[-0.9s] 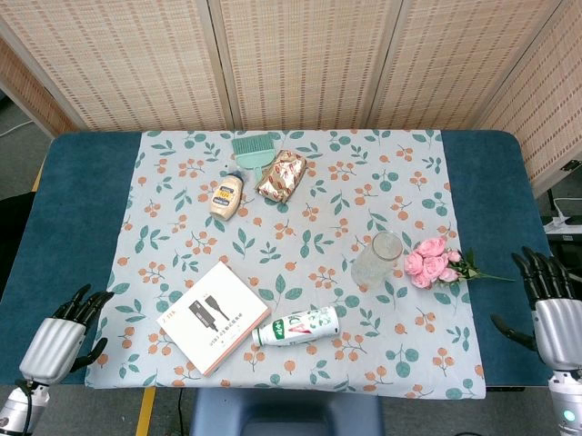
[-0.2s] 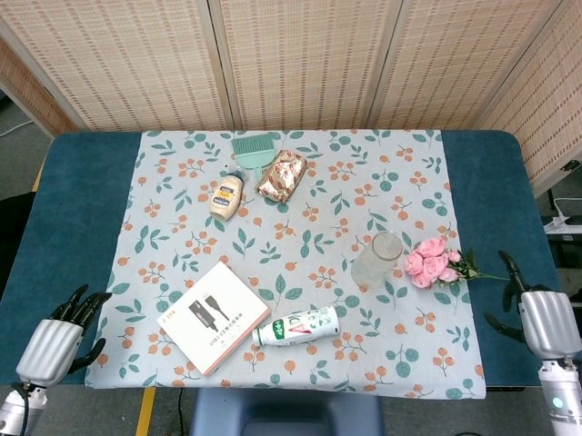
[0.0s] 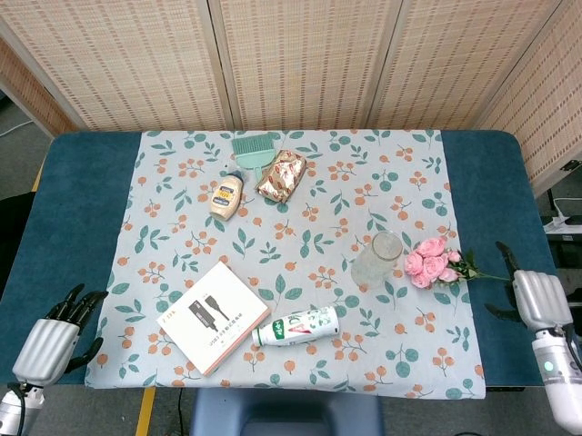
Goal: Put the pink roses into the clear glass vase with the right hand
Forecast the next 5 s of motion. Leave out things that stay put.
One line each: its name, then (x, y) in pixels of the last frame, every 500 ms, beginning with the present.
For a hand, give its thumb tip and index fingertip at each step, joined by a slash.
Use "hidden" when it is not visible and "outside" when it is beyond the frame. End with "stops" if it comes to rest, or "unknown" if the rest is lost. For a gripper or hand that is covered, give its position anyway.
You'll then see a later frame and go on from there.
pink rose bouquet: (443, 264) (443, 264) (443, 267) (453, 260) (474, 245) (440, 225) (426, 220) (428, 222) (422, 228) (401, 236) (387, 238)
right robot hand: (486, 305)/(497, 243) (436, 294)/(441, 238) (438, 292)/(449, 253) (455, 283)/(462, 250) (474, 277)/(490, 239) (443, 266)/(453, 222) (432, 263)/(440, 217) (432, 263)/(440, 221) (425, 264)/(432, 225) (413, 267)/(420, 214) (411, 270)/(418, 195)

